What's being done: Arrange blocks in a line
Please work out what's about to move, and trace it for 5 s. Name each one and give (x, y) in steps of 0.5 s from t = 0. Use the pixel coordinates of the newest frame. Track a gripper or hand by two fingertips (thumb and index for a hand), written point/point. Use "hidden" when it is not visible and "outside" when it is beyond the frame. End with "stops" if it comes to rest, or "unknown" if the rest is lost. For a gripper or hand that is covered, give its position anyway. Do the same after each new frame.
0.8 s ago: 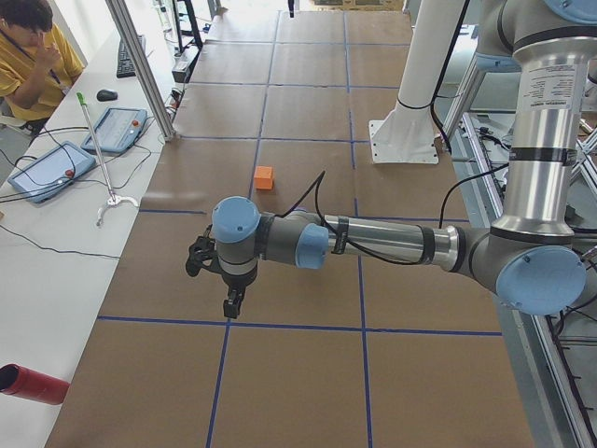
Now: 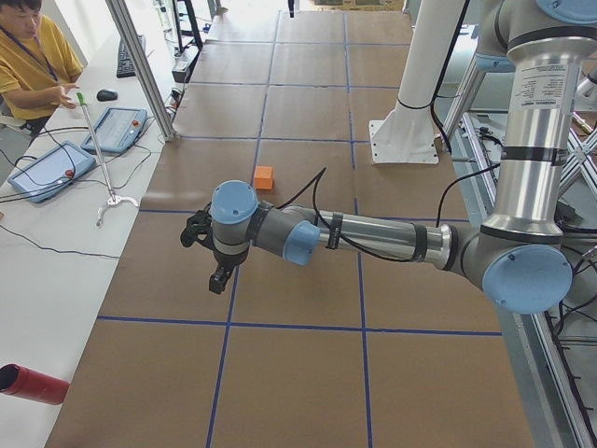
orange block: (264, 177) (264, 177) (264, 177) (264, 177) (264, 181) (263, 195) (262, 209) (261, 219) hidden hidden hidden
reacher stick with green handle: (100, 159) (80, 140) (63, 125) (76, 143) (86, 156) (84, 153) (83, 150) (82, 148) (87, 152) (92, 155) (93, 157)
left black robot gripper: (215, 293)/(220, 287) (225, 238)/(229, 233) (236, 189)/(239, 184) (250, 186)/(252, 179) (260, 186)/(262, 179) (259, 201)/(261, 193) (259, 215)/(261, 207) (253, 233)/(255, 225) (234, 259)/(237, 252) (214, 285)/(219, 279) (209, 307)/(214, 301)
human hand on the left: (73, 88)/(76, 105) (58, 87)/(64, 99) (46, 87)/(55, 94) (59, 86)/(67, 98) (67, 86)/(75, 101) (62, 87)/(71, 99) (58, 87)/(66, 96) (56, 89)/(65, 96) (63, 93)/(72, 100) (71, 97)/(80, 105) (72, 98)/(82, 106)

